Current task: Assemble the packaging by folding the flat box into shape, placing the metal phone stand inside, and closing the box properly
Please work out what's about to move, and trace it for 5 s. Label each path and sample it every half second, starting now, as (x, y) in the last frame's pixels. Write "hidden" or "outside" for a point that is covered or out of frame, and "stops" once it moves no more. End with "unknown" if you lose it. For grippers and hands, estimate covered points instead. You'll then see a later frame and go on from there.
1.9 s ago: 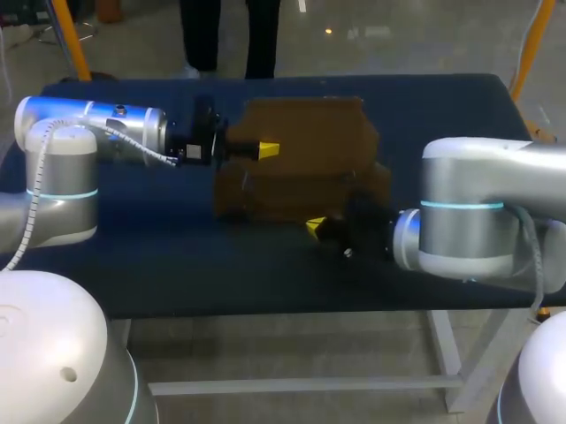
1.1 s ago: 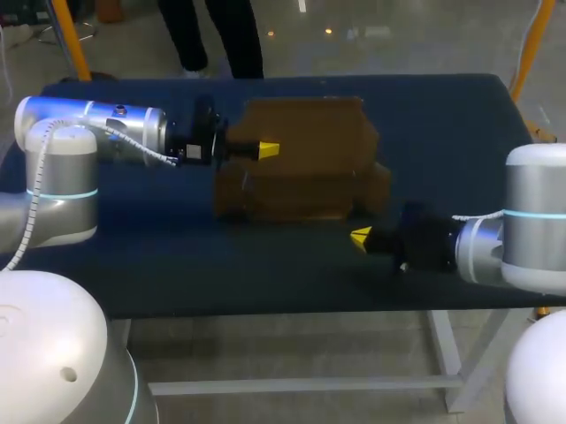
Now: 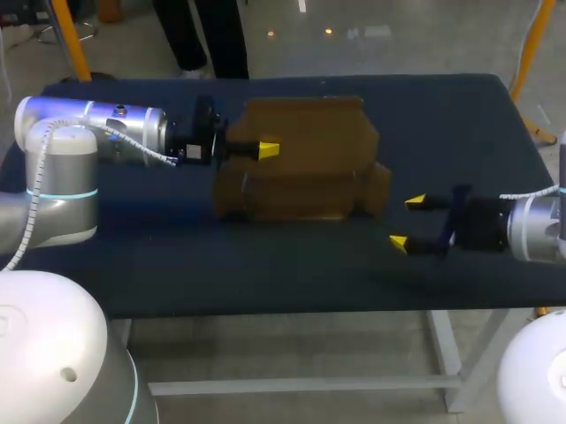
robot's right gripper: (406, 221) (409, 208) (392, 197) (385, 192) (380, 190) (378, 192) (373, 194) (368, 201) (369, 209) (361, 210) (357, 208)

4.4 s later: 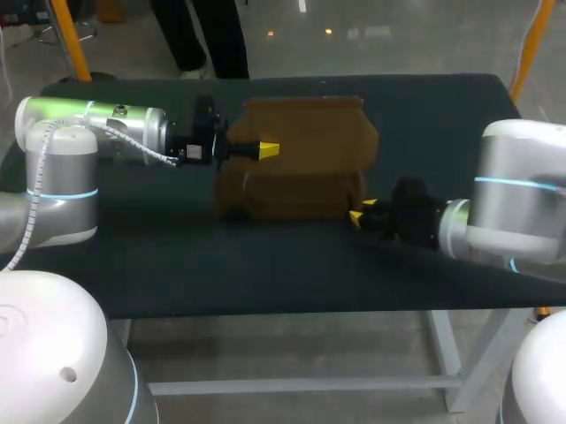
robot's right gripper: (363, 210) (357, 208) (365, 211) (368, 219) (385, 220) (387, 207) (378, 199) (372, 199) (367, 199) (362, 198) (361, 198)

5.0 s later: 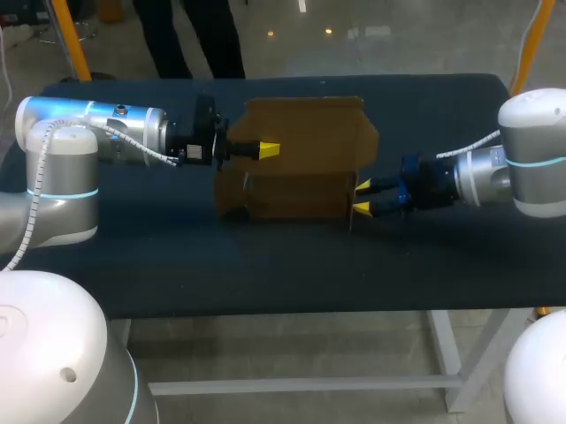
robot's right gripper: (361, 198) (361, 197) (360, 194) (357, 192) (355, 195) (352, 194) (351, 192) (351, 189) (350, 187) (348, 184) (344, 182)

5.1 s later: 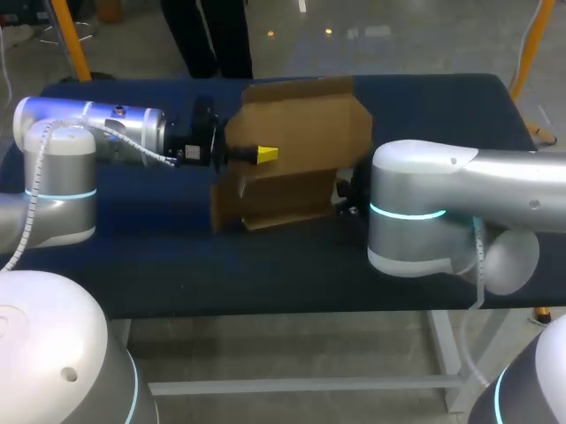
cardboard box: (291, 154) (299, 160) (307, 164) (314, 159) (319, 154) (323, 148) (326, 142) (320, 143) (314, 146) (308, 153) (307, 166)
robot's left gripper: (269, 147) (260, 142) (237, 145) (220, 149) (207, 153) (206, 156) (197, 163) (191, 166) (192, 165) (186, 172) (182, 175)
robot's right gripper: (344, 181) (340, 181) (345, 173) (344, 170) (343, 169) (344, 167) (356, 172) (363, 182) (364, 182) (367, 195) (371, 206)

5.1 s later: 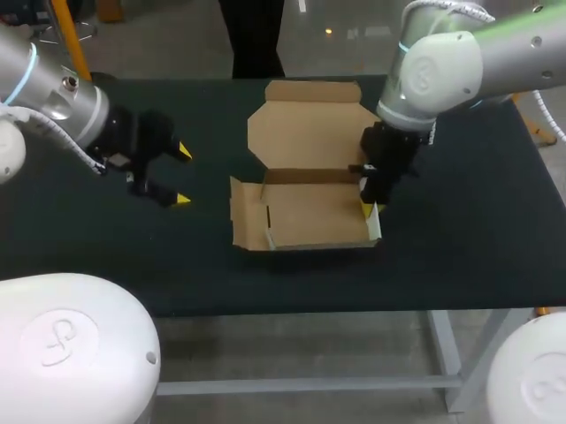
cardboard box: (308, 169) (310, 172) (303, 179) (298, 189) (299, 195) (297, 195) (295, 195) (296, 194) stops
robot's right gripper: (373, 210) (375, 213) (369, 215) (365, 223) (364, 227) (363, 227) (360, 227) (360, 227) stops

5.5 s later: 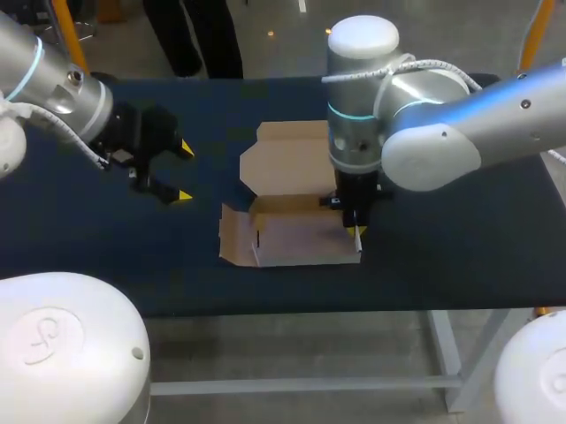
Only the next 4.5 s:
robot's left gripper: (184, 174) (184, 174) (184, 174) (184, 174) (184, 174) (184, 174) (184, 172) (192, 189) (197, 193) (194, 208)

